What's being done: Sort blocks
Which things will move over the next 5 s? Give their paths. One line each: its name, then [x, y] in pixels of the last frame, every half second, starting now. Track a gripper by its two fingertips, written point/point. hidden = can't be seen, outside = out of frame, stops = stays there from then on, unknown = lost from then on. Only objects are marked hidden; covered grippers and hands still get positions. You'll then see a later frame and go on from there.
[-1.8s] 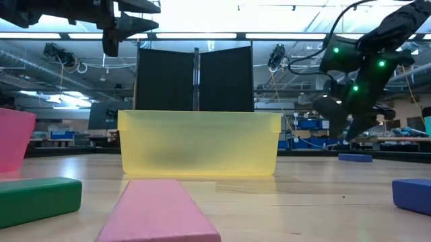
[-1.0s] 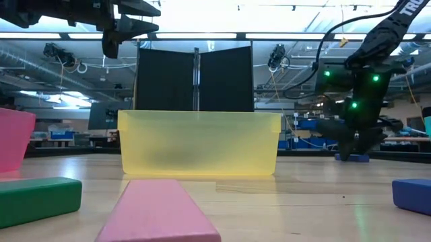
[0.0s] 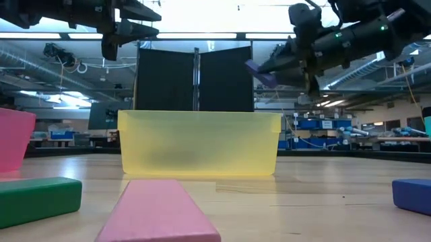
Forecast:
green block: [35, 200] [35, 200] [35, 200] [35, 200] [35, 200] [35, 199] [36, 198] [37, 198] [40, 198] [41, 198] [59, 177]
robot's left gripper: [159, 31]/[161, 18] [162, 43]/[166, 30] [166, 50]/[166, 32] [116, 48]/[107, 16] outside outside outside outside outside outside outside
robot's right gripper: [259, 71]/[262, 79] [206, 67]/[217, 83] [244, 45]/[255, 67] [272, 45]/[278, 66] [284, 31]/[285, 54] [290, 21]/[289, 47] [295, 17]/[292, 43] [301, 12]/[297, 38] [301, 12]/[297, 37] [301, 8]/[296, 33] [299, 2]/[295, 28]

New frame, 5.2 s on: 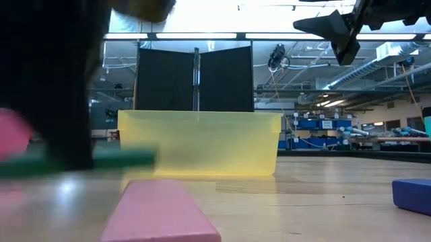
robot's left gripper: [75, 164]/[71, 170] outside outside outside outside outside outside outside outside [150, 7]/[150, 6] [138, 6]/[138, 5]
robot's right gripper: outside/[294, 25] outside outside outside outside outside outside outside [250, 34]/[257, 47] [211, 94]/[221, 98] [201, 134]/[215, 135]

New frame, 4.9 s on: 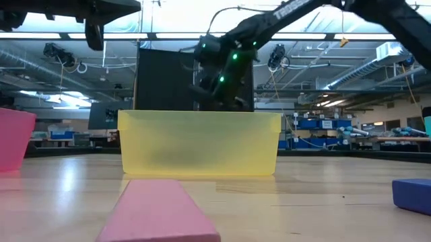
robot's left gripper: [141, 6]/[141, 6] [132, 2]/[132, 2] stops
robot's right gripper: [202, 127]/[215, 129] [202, 149]/[216, 150] [205, 151]/[221, 151] [212, 152]/[226, 151] [204, 148]/[218, 149] [207, 149]/[221, 150] [213, 150]/[220, 150] [204, 128]/[209, 129] [204, 144]/[215, 145] [210, 151]/[222, 150] [215, 160]/[220, 159]

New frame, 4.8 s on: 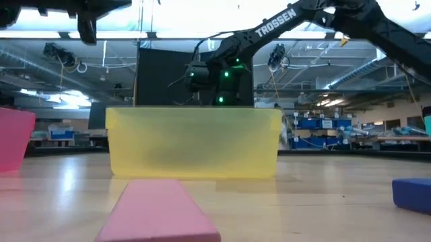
robot's left gripper: [132, 2]/[132, 2] [132, 3]/[132, 2] [132, 4]/[132, 3] [132, 4]/[132, 4] [135, 40]/[135, 39] [143, 66]/[147, 62] [163, 109]/[161, 110] [168, 133]/[160, 134] [178, 148]/[167, 150] [184, 156]/[172, 157] [180, 163]/[174, 163]
robot's right gripper: [214, 158]/[222, 156] [214, 160]/[218, 158] [201, 128]/[205, 127] [208, 82]/[208, 85] [213, 98]/[214, 103] [204, 17]/[209, 30] outside outside/[265, 13] outside/[271, 13] stops

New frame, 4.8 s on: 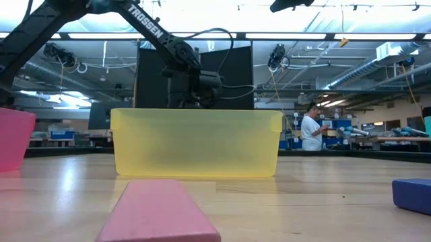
pink block: hidden hidden hidden [162, 70] [81, 62] [23, 69] hidden hidden hidden hidden hidden
robot's left gripper: [182, 162]/[171, 163] [178, 162]/[172, 163] [188, 121]/[185, 123] [154, 74]/[150, 72] [67, 67]/[59, 63] outside outside outside [46, 75]/outside [77, 38]/[13, 0] [77, 33]/outside
robot's right gripper: outside/[272, 10] outside/[272, 9] outside/[270, 6] outside outside outside outside outside/[259, 12] [290, 16]/[287, 58] [353, 64]/[360, 108] [323, 49]/[348, 99]

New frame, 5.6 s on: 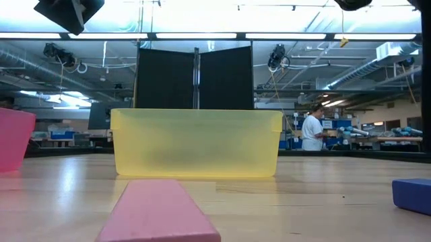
purple block: [418, 196] [421, 195] [407, 144] [384, 67] hidden hidden hidden hidden hidden hidden hidden
pink block: [158, 216] [158, 216] [158, 216] [158, 216] [158, 216] [158, 216] [152, 217] [145, 218] hidden hidden hidden
robot's left gripper: [78, 32]/outside [80, 30]/outside [92, 11]/outside [107, 49]/[7, 35] [141, 110]/[53, 121] [136, 110]/outside [209, 195]/outside outside [156, 170]/[103, 174] outside outside
robot's right gripper: outside outside outside [261, 9]/[276, 21] [208, 39]/[229, 44] outside outside outside outside outside outside

